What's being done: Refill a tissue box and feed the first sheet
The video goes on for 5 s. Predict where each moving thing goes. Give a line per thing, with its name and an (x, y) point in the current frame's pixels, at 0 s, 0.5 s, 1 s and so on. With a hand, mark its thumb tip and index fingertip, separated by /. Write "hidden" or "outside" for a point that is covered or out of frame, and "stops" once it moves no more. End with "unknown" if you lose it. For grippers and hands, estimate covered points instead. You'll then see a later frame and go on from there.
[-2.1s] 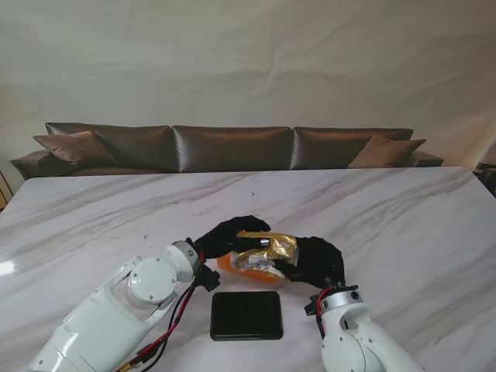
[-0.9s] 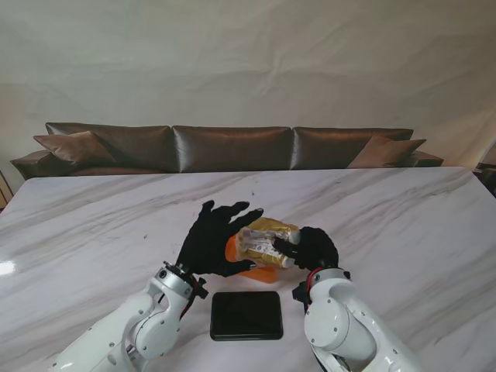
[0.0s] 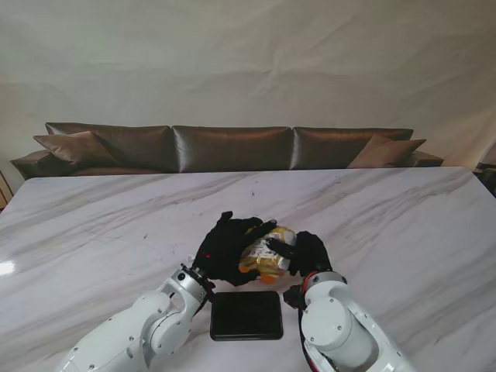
gold tissue pack: (267, 250) (264, 250) (259, 243) (252, 231) (251, 239) (251, 239) (250, 237) (249, 235) (250, 237) (251, 241) (250, 248)
left robot hand: (258, 274)/(275, 222) (254, 269)/(264, 229) (250, 259)/(256, 225) (245, 246)/(248, 214) (242, 250)/(250, 219) (241, 250)/(250, 219) (240, 248)/(250, 219) (242, 245)/(251, 217) (243, 248)/(252, 219) (244, 252)/(254, 222) (244, 255)/(256, 222)
right robot hand: (267, 242)/(291, 236) (265, 243)/(288, 238) (274, 245)/(293, 240) (289, 248)/(302, 243) (293, 250)/(306, 247) (294, 251)/(306, 248) stops

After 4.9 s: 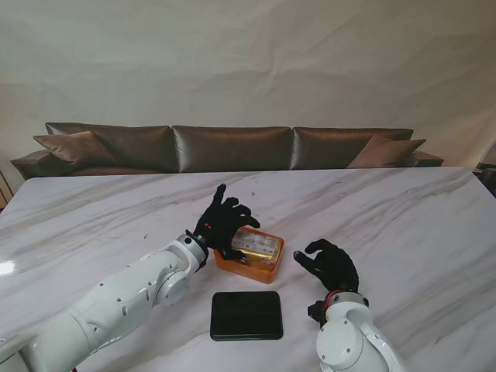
gold tissue pack: (250, 248) (250, 250) (250, 249) (250, 249) (250, 249) (247, 249) (245, 256) (244, 258) (245, 258) (244, 258) (238, 252)
orange tissue box: (250, 254) (250, 254) (250, 254) (250, 254) (250, 254) (246, 254) (242, 260) (242, 262) (243, 262) (242, 262) (235, 257)
left robot hand: (246, 259)/(259, 226) (239, 239)/(246, 207) (194, 253)/(212, 234) (202, 256)/(221, 239) (202, 260)/(220, 243) (200, 266)/(217, 249) (195, 277)/(213, 261) (195, 277)/(214, 261) (195, 273)/(215, 258) (198, 279)/(216, 264) (191, 288)/(210, 270)
right robot hand: (295, 253)/(306, 251) (295, 256)/(306, 252) (292, 259)/(301, 255) (292, 259)/(301, 256) (292, 258)/(299, 255) stops

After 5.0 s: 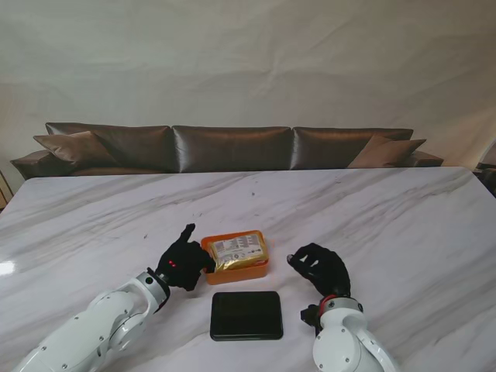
gold tissue pack: (238, 252) (238, 251) (237, 249) (226, 237) (217, 222) (220, 216) (226, 214) (232, 214) (232, 219) (227, 223) (226, 221)
orange tissue box: (235, 257) (235, 257) (234, 255) (223, 247) (219, 233) (224, 226) (231, 224) (236, 224) (235, 230) (230, 235) (230, 233)
left robot hand: (191, 288)/(210, 270) (203, 286)/(213, 270) (206, 281)/(216, 262) (204, 276)/(213, 250) (204, 263)/(207, 235) (207, 262)/(206, 227) (213, 263)/(210, 225) (217, 267)/(216, 226) (215, 274)/(216, 231) (211, 277)/(212, 236) (211, 274)/(212, 234)
right robot hand: (289, 258)/(296, 257) (290, 258)/(297, 257) (291, 257)/(298, 256) (293, 256)/(299, 256) (290, 255)/(296, 254) (259, 270)/(271, 252) (247, 261)/(256, 246) (242, 248)/(249, 242) (234, 254)/(241, 247) (236, 264)/(242, 258) (242, 268)/(247, 266)

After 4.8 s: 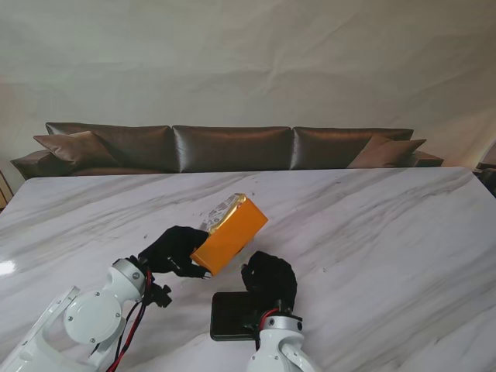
gold tissue pack: (225, 222) (228, 219) (226, 223) (227, 227) (229, 228) (227, 226) (228, 221) (232, 222) (236, 225) (240, 229) (239, 234)
white tissue sheet: (243, 249) (246, 246) (243, 250) (244, 258) (244, 263) (245, 261) (247, 257) (245, 258) (241, 261) (237, 262) (232, 263)
left robot hand: (209, 275)/(211, 235) (213, 272)/(213, 232) (212, 276)/(212, 236) (212, 280)/(212, 240) (212, 278)/(214, 240) (212, 276)/(213, 238) (212, 270)/(214, 234) (212, 265)/(218, 234) (212, 262)/(223, 235) (211, 259)/(226, 237) (206, 254)/(221, 237)
right robot hand: (243, 267)/(248, 265) (240, 270)/(245, 268) (246, 258)/(254, 250) (244, 251)/(252, 244) (246, 258)/(255, 250) (246, 268)/(256, 261) (252, 268)/(263, 256) (264, 261)/(275, 249) (278, 251)/(290, 241) (285, 244)/(297, 235) (282, 238)/(293, 233)

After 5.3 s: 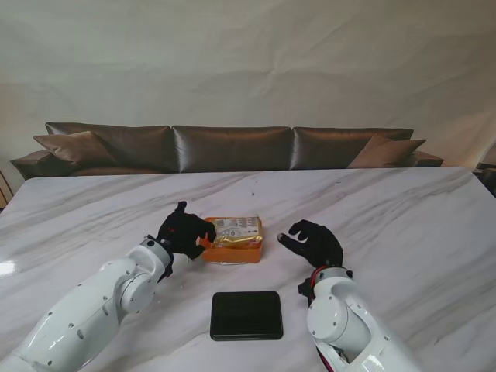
left robot hand: (202, 249)/(212, 238) (202, 238)/(199, 229) (196, 255)/(189, 264) (200, 273)/(203, 288) (202, 274)/(209, 290) (198, 266)/(210, 283) (189, 276)/(204, 296) (180, 276)/(195, 296) (181, 282)/(193, 300) (185, 283)/(195, 300) (192, 279)/(201, 294)
right robot hand: (279, 236)/(291, 232) (277, 238)/(288, 234) (281, 256)/(297, 257) (278, 269)/(295, 272) (275, 276)/(292, 281) (274, 278)/(292, 284) (274, 279)/(292, 285) (271, 280)/(289, 287) (268, 284)/(285, 291) (264, 285)/(281, 293) (259, 282)/(275, 292)

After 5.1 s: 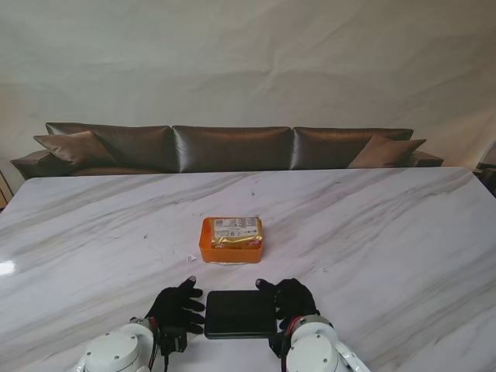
black rectangular lid: (240, 314) (240, 314) (236, 313) (233, 301) (233, 290) (232, 286) (232, 286) (232, 287) (232, 287) (232, 287) (237, 285)
left robot hand: (193, 278)/(201, 293) (190, 279)/(198, 293) (189, 277)/(198, 291) (190, 265)/(197, 279) (190, 255)/(197, 268) (190, 251)/(197, 264) (189, 252)/(196, 265) (187, 253)/(195, 267) (183, 258)/(194, 271) (187, 260)/(197, 273) (195, 257)/(205, 270)
right robot hand: (258, 282)/(274, 291) (267, 282)/(284, 293) (254, 281)/(270, 292) (252, 269)/(267, 281) (250, 258)/(265, 271) (253, 254)/(265, 268) (260, 254)/(271, 269) (267, 255)/(276, 271) (273, 253)/(274, 273) (267, 253)/(270, 270) (264, 254)/(268, 271)

